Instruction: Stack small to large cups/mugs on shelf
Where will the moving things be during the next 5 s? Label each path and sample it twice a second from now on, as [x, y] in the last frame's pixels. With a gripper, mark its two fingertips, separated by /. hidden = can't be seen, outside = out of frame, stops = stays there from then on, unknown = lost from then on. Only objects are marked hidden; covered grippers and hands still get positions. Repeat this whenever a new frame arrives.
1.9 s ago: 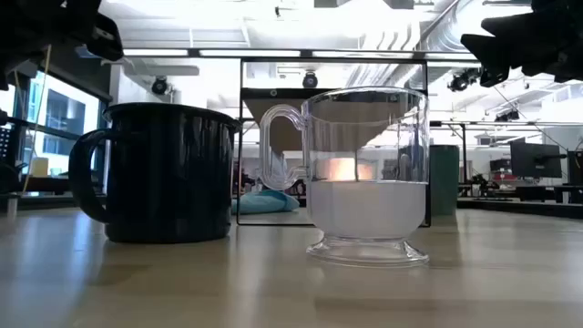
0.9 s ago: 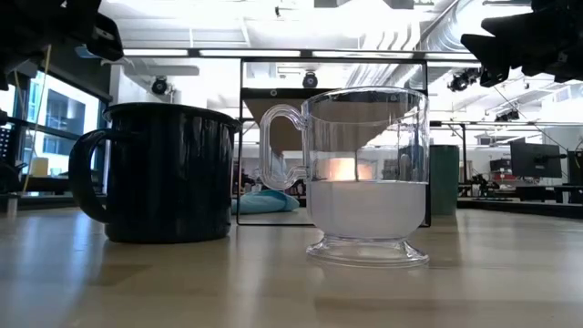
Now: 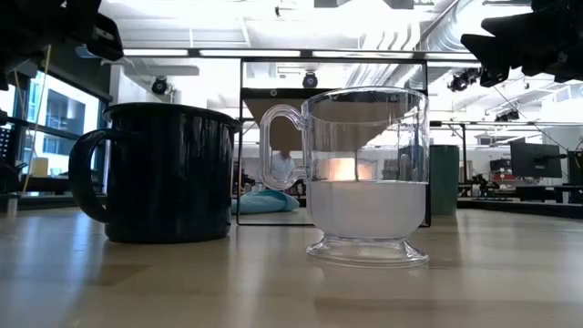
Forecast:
robot's right gripper: [479, 25]/[461, 40] [479, 25]/[461, 39] [479, 25]/[461, 39] [482, 11]/[463, 29] outside outside outside outside/[468, 1] outside/[445, 2] outside outside/[423, 12]

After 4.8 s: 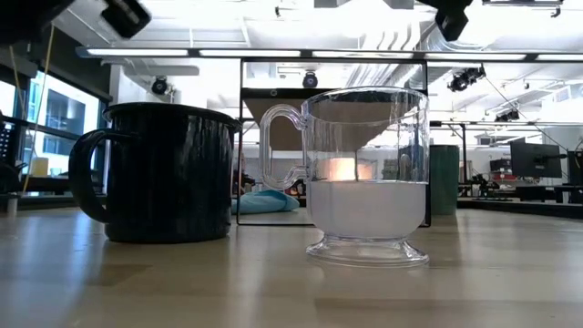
robot's right gripper: outside outside outside outside outside/[443, 41] [413, 19]/[450, 57] [401, 52]/[439, 86] [382, 73]/[414, 102] [386, 95]/[417, 120] [385, 101]/[416, 127] [390, 111]/[422, 136]

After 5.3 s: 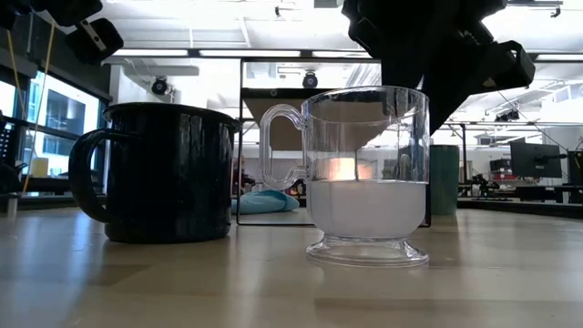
clear footed mug: [355, 175] [355, 175] [355, 175] [355, 175] [346, 164] [356, 117] [363, 78] [369, 13] hidden hidden [321, 4]
robot's right gripper: [396, 116]/[420, 135] [398, 118]/[418, 133] [405, 119]/[424, 135] [400, 123]/[421, 139] [394, 134]/[415, 149] [414, 119]/[415, 119] [435, 95]/[435, 95] outside outside outside outside

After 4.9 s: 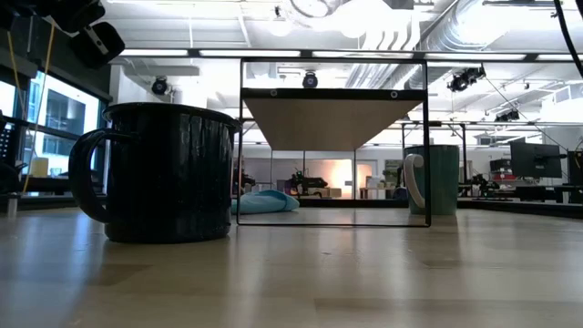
clear footed mug: [321, 0] [322, 18] [322, 51] [327, 65] [330, 78] [330, 88] [331, 98] [331, 98] [332, 98] [332, 96] [331, 92]
robot's left gripper: outside outside outside [118, 2]/outside [129, 11]/outside [135, 15]/[128, 1] [136, 17]/[130, 3] [134, 24]/[128, 10] [134, 25]/[129, 12] [138, 28]/[132, 15] [140, 30]/[135, 17]
robot's right gripper: outside [343, 18]/[343, 18] [344, 45]/[344, 45] [352, 63]/[352, 63] [341, 75]/[341, 75] [343, 89]/[343, 89] [338, 102]/[338, 102] [337, 104]/[337, 104] [345, 107]/[345, 107] [342, 104]/[342, 104] [338, 97]/[338, 97]

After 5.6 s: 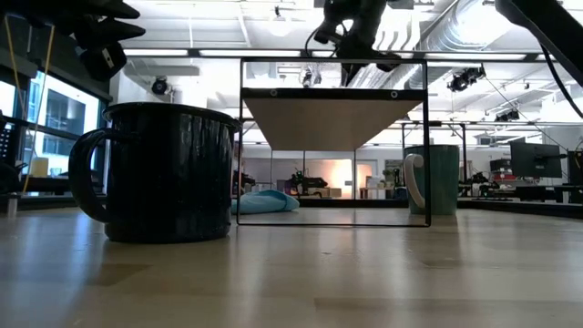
clear footed mug: [330, 87] [331, 97] [331, 104] stops
robot's left gripper: [144, 34]/[140, 22] [144, 34]/[140, 22] [144, 35]/[140, 23] [141, 42]/[137, 30] [141, 42]/[137, 30] [141, 42]/[137, 30] [141, 42]/[137, 30] [141, 42]/[137, 30] [140, 43]/[136, 31] [138, 48]/[134, 37] [138, 48]/[134, 37]
robot's right gripper: [345, 86]/[345, 86] [341, 98]/[341, 98] [335, 106]/[335, 106] [337, 111]/[337, 111] [335, 109]/[335, 109] [334, 108]/[337, 109] [334, 108]/[338, 109] [334, 107]/[338, 109] stops

